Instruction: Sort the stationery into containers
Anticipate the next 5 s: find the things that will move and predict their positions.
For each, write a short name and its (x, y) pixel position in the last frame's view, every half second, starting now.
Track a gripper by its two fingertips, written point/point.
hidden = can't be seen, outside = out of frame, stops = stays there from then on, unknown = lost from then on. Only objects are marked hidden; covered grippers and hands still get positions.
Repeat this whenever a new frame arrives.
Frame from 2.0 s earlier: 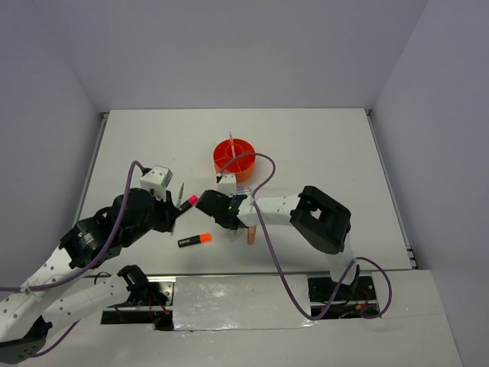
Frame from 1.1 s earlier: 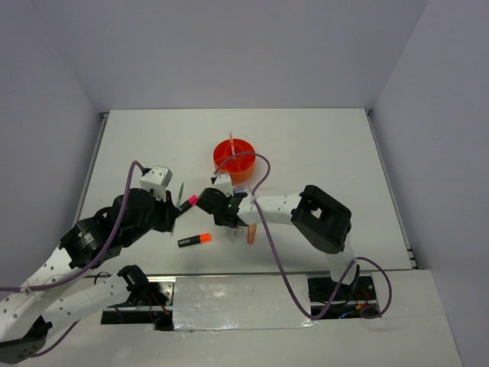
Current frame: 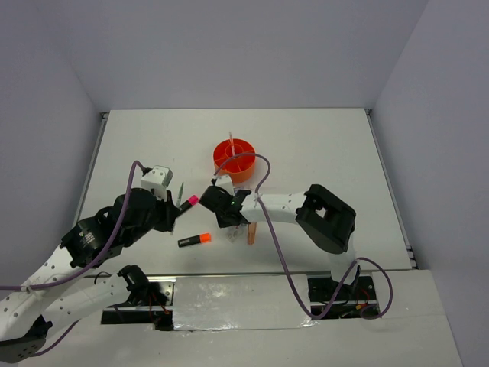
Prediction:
slim green pen: (176, 209) (191, 211) (227, 212) (233, 209) stops
clear pen cap: hidden hidden (244, 171) (241, 173) (238, 180) stops
robot's left gripper: (176, 209)/(178, 210) (191, 211)/(193, 212) (226, 212)/(228, 213) (233, 210)/(234, 211) stops
robot's right gripper: (227, 220)/(227, 220) (236, 184)/(236, 184) (247, 165)/(247, 165) (245, 166)/(245, 166) (240, 173)/(240, 173) (241, 175)/(241, 175) stops

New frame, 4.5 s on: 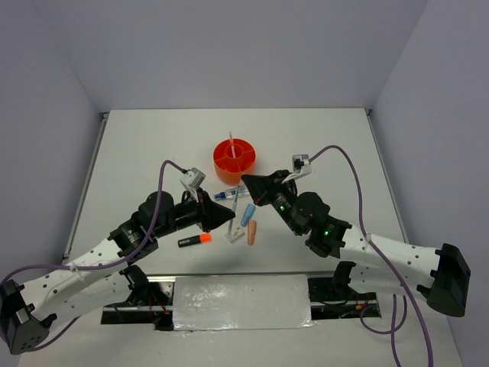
robot's right gripper: (244, 175)/(244, 175) (244, 175)/(244, 175) (244, 175)/(244, 175) (244, 174)/(244, 174) (245, 174)/(245, 174) (244, 174)/(244, 174) (244, 176)/(244, 176) (243, 178)/(243, 178) (241, 184)/(241, 184) (237, 196)/(238, 196) (240, 197)/(243, 195)

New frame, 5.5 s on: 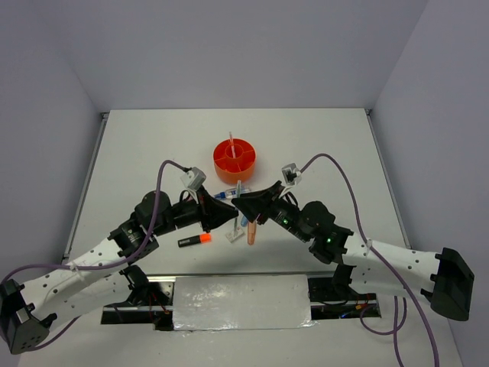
slim green pen: (237, 208) (236, 208) (238, 208) (239, 213) (234, 215) (230, 216) (229, 212) (235, 200) (248, 163) (239, 131) (232, 145)
clear pen cap: (239, 187) (238, 186) (241, 186) (242, 193) (237, 194) (233, 196) (232, 192) (239, 182) (252, 146) (240, 116) (231, 134)
robot's left gripper: (236, 210)/(237, 211) (238, 210)/(240, 213) (240, 211)/(242, 213) (242, 217)/(243, 219) (241, 218)/(243, 220) (234, 219)/(236, 221) (227, 216)/(229, 218) (232, 212)/(233, 214) (188, 195)/(214, 198) (168, 203)/(196, 206) (161, 202)/(189, 204)
robot's right gripper: (233, 198)/(237, 194) (231, 196)/(231, 195) (229, 200)/(234, 194) (237, 182)/(247, 178) (236, 187)/(236, 187) (229, 192)/(230, 192) (223, 190)/(224, 190) (222, 201)/(223, 200) (245, 154)/(246, 153) (234, 118)/(236, 117) (229, 133)/(235, 130)

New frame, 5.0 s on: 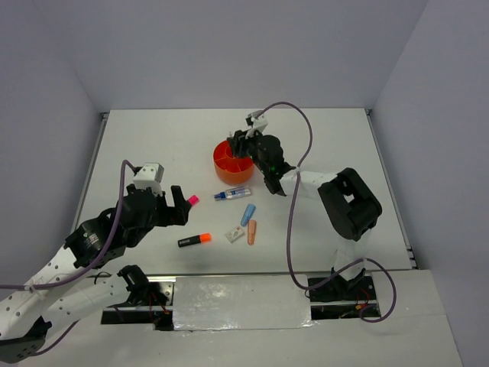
clear pen cap: (231, 135) (226, 145) (223, 150) stops
clear bottle with blue cap: (233, 194) (233, 194) (233, 194) (233, 194) (232, 195) (232, 198) (245, 217) (246, 236) (238, 246) (238, 247) (238, 239)
robot's left gripper: (161, 202)/(189, 204) (172, 202)/(199, 204) (209, 194)/(231, 205) (227, 181)/(243, 196) (226, 191)/(238, 202) (224, 199)/(231, 204) (240, 204)/(245, 213) (234, 235)/(236, 246) (232, 242)/(232, 254) (230, 241)/(230, 253) (225, 215)/(235, 243)
robot's right gripper: (228, 138)/(237, 134) (241, 137)/(256, 132) (266, 188)/(278, 180) (273, 205)/(284, 194) (272, 206)/(282, 196) (272, 207)/(282, 196) (263, 214)/(273, 200) (262, 237)/(263, 216) (249, 258)/(246, 238) (243, 255)/(242, 244) (235, 249)/(235, 239)

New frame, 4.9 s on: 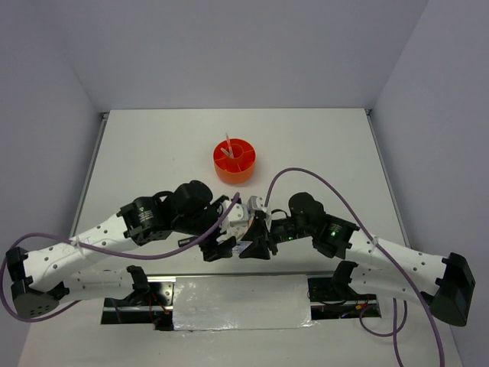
clear bottle with blue cap: (238, 247) (238, 217) (241, 199) (242, 196) (228, 207) (235, 217) (233, 241) (234, 247) (228, 225) (202, 175) (195, 141)
robot's left gripper: (227, 227)/(231, 253) (205, 190)/(225, 202) (226, 194)/(237, 202) (227, 193)/(233, 209) (234, 195)/(237, 202) (250, 205)/(253, 217) (249, 237)/(247, 250) (251, 242)/(249, 256) (243, 219)/(246, 232) (181, 140)/(192, 140) (194, 123)/(202, 122)
robot's right gripper: (238, 255)/(238, 245) (238, 227)/(241, 218) (242, 215)/(244, 206) (243, 212)/(246, 204) (228, 226)/(229, 216) (221, 241)/(222, 224) (256, 235)/(258, 217) (242, 235)/(243, 226) (249, 245)/(250, 228) (263, 229)/(268, 214) (262, 234)/(266, 218)

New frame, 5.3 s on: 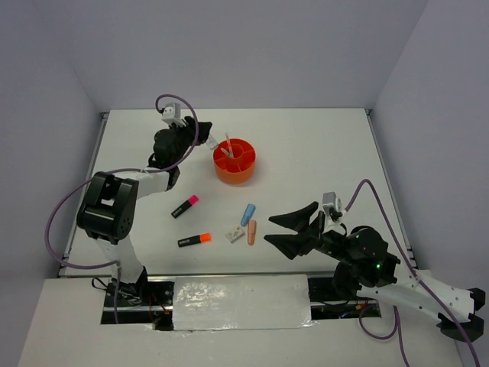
clear bottle with blue cap: (207, 138) (212, 137) (214, 140) (215, 142) (220, 143) (224, 144) stops
robot's left gripper: (202, 122)/(210, 122) (208, 121)/(215, 121) (210, 125)/(217, 125) (212, 128)/(218, 128) (209, 130)/(219, 130) (169, 126)/(190, 118) (150, 182)/(173, 176) (147, 197)/(173, 197) stops
robot's right gripper: (263, 235)/(268, 218) (261, 237)/(266, 220) (260, 239)/(265, 221) (259, 241)/(263, 223) (257, 242)/(261, 223) (246, 228)/(260, 213) (254, 210)/(276, 207) (237, 202)/(260, 204) (237, 206)/(255, 210) (245, 210)/(252, 211) (245, 208)/(251, 209)

